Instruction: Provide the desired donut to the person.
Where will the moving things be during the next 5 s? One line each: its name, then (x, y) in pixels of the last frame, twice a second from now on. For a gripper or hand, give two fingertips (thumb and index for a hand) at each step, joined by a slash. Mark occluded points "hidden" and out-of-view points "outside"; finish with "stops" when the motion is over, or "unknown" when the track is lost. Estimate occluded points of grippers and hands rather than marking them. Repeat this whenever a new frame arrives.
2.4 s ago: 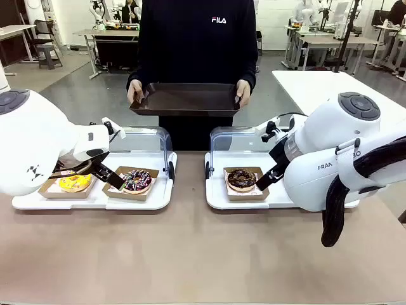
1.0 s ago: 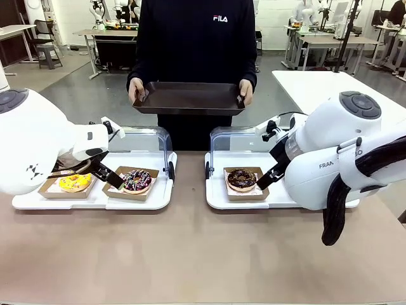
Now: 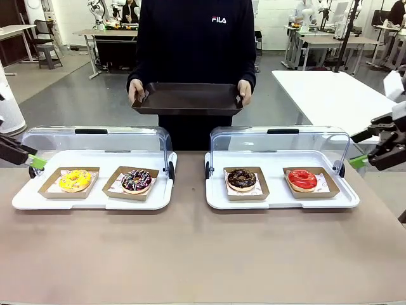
dark brown serving tray: (188, 99) (188, 99) (188, 99) (188, 99) (189, 99) (190, 98) (192, 97) (188, 93) (180, 93) (179, 94) (184, 94)
hand on the left: (143, 97)/(133, 104) (143, 97)/(133, 104) (143, 97)/(133, 104) (143, 97)/(133, 104) (143, 97)/(133, 103) (145, 96)/(134, 103) (147, 94)/(137, 101) (143, 90)/(134, 97) (134, 89)/(125, 96) (133, 89)/(123, 97) (139, 90)/(130, 99)
hand on the right: (242, 96)/(244, 105) (242, 96)/(244, 105) (242, 96)/(244, 105) (242, 95)/(244, 105) (242, 95)/(244, 105) (243, 95)/(245, 105) (245, 95)/(247, 105) (246, 100)/(247, 112) (240, 105)/(244, 121) (237, 108)/(242, 127) (238, 108)/(242, 127)
robot's left gripper: (44, 166)/(37, 156) (25, 164)/(20, 154) (16, 159)/(14, 150) stops
robot's right gripper: (353, 142)/(350, 164) (364, 143)/(365, 167) (363, 142)/(365, 167) stops

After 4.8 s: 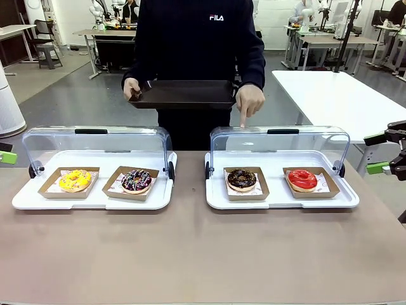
chocolate donut in cardboard box: (246, 184) (246, 184) (246, 184) (246, 184) (246, 184) (246, 184) (246, 184) (246, 183) (252, 178) (272, 165) (293, 152)
hand on the right: (239, 108)/(242, 127) (238, 108)/(242, 127) (237, 108)/(242, 127) (237, 108)/(242, 127) (237, 109)/(242, 127) (236, 109)/(242, 127) (236, 109)/(242, 127) (236, 109)/(242, 127) (236, 107)/(242, 125) (237, 98)/(241, 114) (237, 89)/(240, 103)
robot's right gripper: (365, 144)/(367, 169) (358, 143)/(360, 168) (263, 142)/(255, 164) (261, 176)/(259, 197) (263, 175)/(263, 197) (259, 181)/(259, 202) (258, 194)/(258, 194) (260, 196)/(260, 197) (260, 195)/(260, 195) (275, 198)/(275, 198) (320, 175)/(320, 176)

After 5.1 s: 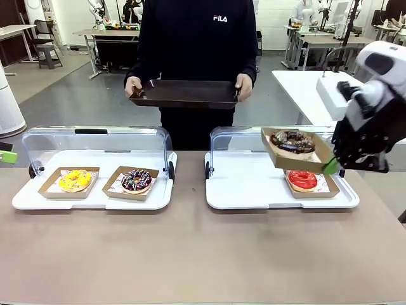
chocolate donut in cardboard box: (298, 149) (296, 137) (296, 136) (296, 137) (296, 137) (289, 125) (245, 96) (212, 90) (211, 105) (214, 113) (216, 115)
dark brown serving tray: (185, 94) (187, 94) (188, 94) (183, 112) (183, 116) stops
hand on the left: (140, 88)/(130, 97) (142, 90)/(132, 98) (139, 90)/(129, 99) (124, 109)/(117, 114) (124, 113)/(115, 119) stops
hand on the right: (237, 88)/(240, 100) (238, 90)/(241, 101) (241, 89)/(244, 99) (246, 105)/(251, 112) (247, 110)/(251, 117) (247, 111)/(252, 117) stops
robot's right gripper: (326, 171)/(326, 171) (323, 157)/(323, 158) (325, 158)/(326, 159) (325, 158)/(326, 159) (325, 158)/(326, 159) (325, 158)/(325, 159) (267, 103)/(267, 104) (224, 99)/(224, 99) (223, 120)/(223, 120) (229, 122)/(229, 127) (231, 108)/(231, 127)

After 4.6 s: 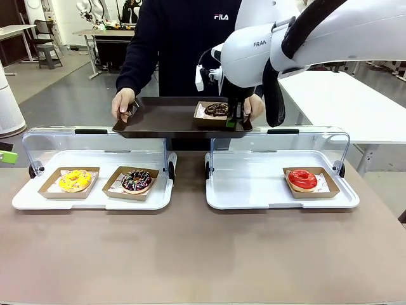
chocolate donut in cardboard box: (215, 114) (216, 115) (216, 115) (216, 115) (220, 100) (218, 93) (217, 92) (219, 92) (216, 91) (211, 91) (209, 89)
dark brown serving tray: (183, 117) (183, 118) (183, 118) (183, 118) (190, 103) (190, 96) (190, 95) (192, 95) (189, 94) (184, 93) (183, 92)
hand on the left: (122, 112)/(116, 119) (122, 112)/(116, 119) (122, 112)/(116, 119) (122, 112)/(116, 119) (134, 99)/(126, 106) (139, 93)/(131, 99) (141, 91)/(133, 98) (143, 90)/(135, 98) (121, 98)/(110, 108) (94, 109)/(79, 121) (84, 113)/(67, 126)
hand on the right: (247, 113)/(252, 120) (247, 114)/(252, 120) (247, 114)/(252, 120) (247, 114)/(252, 120) (248, 98)/(253, 108) (245, 88)/(248, 101) (243, 88)/(245, 100) (241, 92)/(247, 101) (236, 93)/(243, 100) (231, 92)/(238, 99) (230, 90)/(237, 97)
robot's right gripper: (229, 119)/(229, 130) (231, 113)/(231, 124) (231, 100)/(231, 120) (256, 82)/(257, 105) (303, 114)/(310, 140) (346, 101)/(349, 127) (344, 97)/(345, 122) (347, 98)/(348, 123) stops

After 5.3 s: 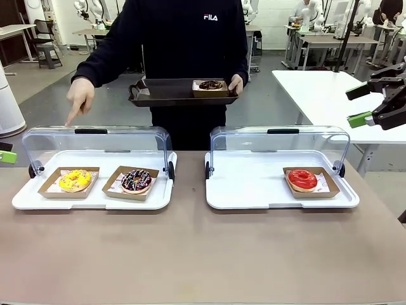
chocolate donut in cardboard box: (210, 88) (215, 88) (219, 87) (220, 88) stops
yellow donut in cardboard box: (70, 183) (70, 183) (70, 183) (70, 183) (70, 183) (70, 183) (71, 182) (70, 181) (65, 178) (59, 172) (39, 167)
dark brown serving tray: (184, 92) (189, 92) (193, 93) stops
hand on the right: (230, 89)/(237, 95) (235, 88)/(242, 95) (239, 88)/(246, 95) (240, 89)/(247, 96) stops
robot's left gripper: (16, 160)/(13, 150) (17, 161)/(13, 150) (31, 183)/(31, 163) (45, 198)/(52, 174) (48, 197)/(55, 173) (47, 193)/(51, 180) (46, 194)/(50, 181) (43, 194)/(44, 191) (43, 193)/(43, 193) (37, 188)/(37, 188) (13, 182)/(14, 182)

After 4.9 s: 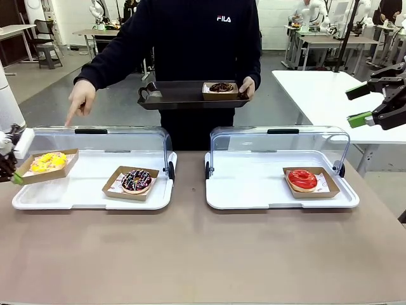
chocolate donut in cardboard box: (220, 91) (220, 91) (219, 93) (216, 91) (216, 92) (214, 98) (213, 114) stops
yellow donut in cardboard box: (46, 166) (8, 170) (1, 142) (5, 135) (4, 133) (4, 133) (4, 133) (13, 129) (21, 124) (42, 118) (111, 106)
dark brown serving tray: (194, 95) (194, 95) (192, 97) (189, 95) (188, 95) (183, 100) (178, 117) stops
hand on the left: (86, 114)/(66, 126) (89, 112)/(70, 122) (143, 90)/(136, 98) (141, 89)/(134, 97) (141, 89)/(134, 97) (130, 93)/(124, 100) (119, 109)/(112, 115) stops
hand on the right: (240, 91)/(249, 98) (240, 91)/(249, 98) (239, 93)/(247, 101) (237, 93)/(246, 101) (237, 92)/(245, 101) (240, 97)/(246, 105) (242, 113)/(248, 123) stops
robot's left gripper: (21, 182)/(21, 181) outside outside outside outside outside outside outside outside (20, 128)/(20, 128) (121, 110)/(121, 110)

